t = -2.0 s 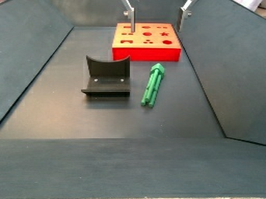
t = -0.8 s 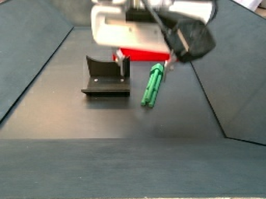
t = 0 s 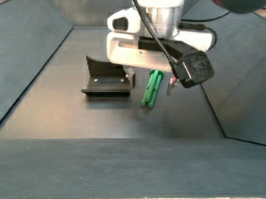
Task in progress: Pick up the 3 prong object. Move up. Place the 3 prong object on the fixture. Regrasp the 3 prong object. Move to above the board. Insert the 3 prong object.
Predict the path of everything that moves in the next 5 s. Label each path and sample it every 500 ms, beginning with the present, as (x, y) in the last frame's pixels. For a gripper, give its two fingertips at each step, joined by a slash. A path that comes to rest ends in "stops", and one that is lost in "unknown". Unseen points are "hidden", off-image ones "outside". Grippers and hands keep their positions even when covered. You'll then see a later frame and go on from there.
green three-prong peg: (153, 85) (153, 85) (153, 85) (155, 85) (157, 84) (158, 77) (160, 65) (163, 46) (163, 26) (149, 6) (130, 1)
gripper: (135, 88)/(166, 94) (136, 95)/(166, 101) (137, 97)/(167, 103) (145, 99)/(159, 101) (147, 98)/(161, 101) (145, 94)/(159, 97) (148, 80)/(163, 83) (149, 65)/(165, 67) (152, 39)/(170, 42) (135, 18)/(152, 20) (119, 9)/(135, 10)

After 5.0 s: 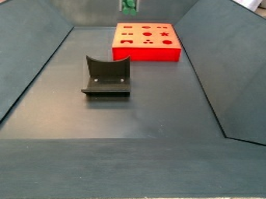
green three-prong peg: (130, 1) (115, 1) (106, 7) (107, 19) (108, 31) (108, 43) (108, 57) (108, 62) stops
gripper: (119, 9)/(135, 10) (107, 7)/(123, 8) (98, 21)/(114, 21) (97, 26)/(115, 25) (99, 35)/(116, 34) (102, 59)/(116, 58) (101, 79)/(115, 78) (92, 80)/(122, 80) (88, 62)/(120, 62) (84, 39)/(118, 38) (82, 0)/outside

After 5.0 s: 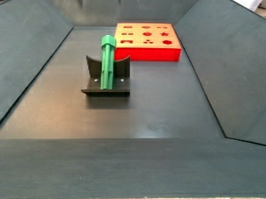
green three-prong peg: (108, 62) (108, 62) (108, 62) (108, 62) (108, 62) (108, 62) (108, 62) (108, 62) (108, 62) (104, 54) (96, 32)
gripper: (82, 0)/outside outside outside outside outside outside (90, 16)/(124, 14) (93, 40)/(124, 38) (95, 56)/(123, 54) (98, 48)/(112, 48) (90, 24)/(105, 25)

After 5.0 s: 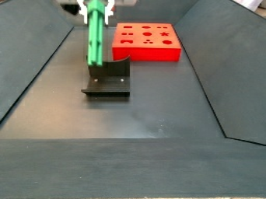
green three-prong peg: (96, 32) (88, 6) (81, 1) hidden hidden hidden hidden hidden (137, 1) (142, 4) (144, 11)
gripper: (90, 24)/(105, 25) outside outside outside outside outside outside outside outside outside outside

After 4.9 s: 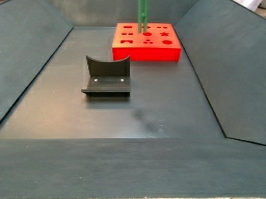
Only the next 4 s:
green three-prong peg: (143, 10) (144, 13) (145, 16) (144, 19) (145, 19) (146, 20) (146, 22) (145, 25) (145, 27)
gripper: outside outside/(149, 0) (142, 2)/(150, 3) (142, 6)/(150, 7) (144, 7)/(151, 9) (145, 7)/(152, 9) (148, 7)/(154, 9) (147, 11)/(153, 13) (145, 24)/(151, 27)

